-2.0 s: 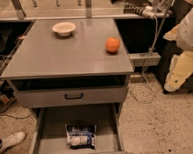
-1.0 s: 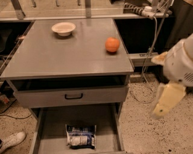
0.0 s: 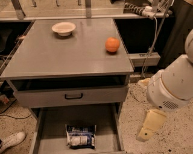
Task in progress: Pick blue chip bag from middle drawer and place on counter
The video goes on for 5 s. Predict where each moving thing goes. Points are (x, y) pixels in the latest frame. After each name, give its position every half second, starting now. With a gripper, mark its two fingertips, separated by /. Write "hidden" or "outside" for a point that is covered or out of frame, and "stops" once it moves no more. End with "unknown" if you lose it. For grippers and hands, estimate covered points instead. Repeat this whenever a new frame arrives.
robot gripper: (138, 140)/(138, 82) (128, 149)/(129, 97) (115, 153)/(118, 112) (113, 153)/(116, 113) (103, 152)/(108, 112) (94, 150)/(102, 112) (93, 150)/(102, 112) (89, 149)/(98, 114) (86, 149)/(96, 115) (83, 148)/(94, 117) (82, 148)/(93, 117)

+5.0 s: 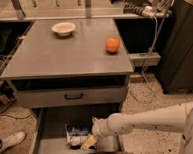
blue chip bag: (81, 137) (81, 137) (81, 137) (81, 137) (81, 137) (81, 137) (80, 137) (79, 137) (78, 137) (78, 134) (77, 131)
robot gripper: (82, 148)/(93, 117) (82, 149)/(92, 118) (82, 147)/(92, 118) (81, 148)/(91, 119) (81, 151)/(92, 122) (81, 147)/(90, 124) (82, 143)/(88, 127) (82, 141)/(87, 128) (81, 139)/(87, 128) (82, 136)/(87, 126) (81, 133)/(86, 123)

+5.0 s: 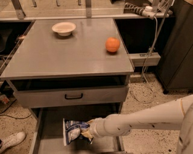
blue chip bag: (77, 131) (76, 128) (76, 127) (77, 121) (78, 115) (78, 112) (78, 108) (78, 96) (76, 88) (76, 74) (75, 68)
robot gripper: (81, 133)/(86, 123) (80, 130)/(86, 119) (80, 128)/(85, 118) (81, 123)/(87, 112) (83, 118)/(89, 105) (83, 115)/(89, 101) (84, 111)/(90, 97) (84, 99)/(91, 84) (82, 91)/(89, 75) (82, 76)/(89, 61) (81, 70)/(88, 55)

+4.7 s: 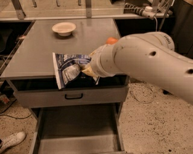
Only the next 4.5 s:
blue chip bag: (76, 69) (74, 67) (70, 59) (62, 48) (55, 45) (51, 47) (48, 51) (47, 53) stops
robot gripper: (82, 71)/(89, 56) (81, 69)/(88, 54) (76, 61)/(83, 47) (67, 49)/(74, 37) (61, 45)/(67, 34) (56, 47)/(62, 36) (54, 51)/(59, 39) (53, 53)/(58, 41) stops

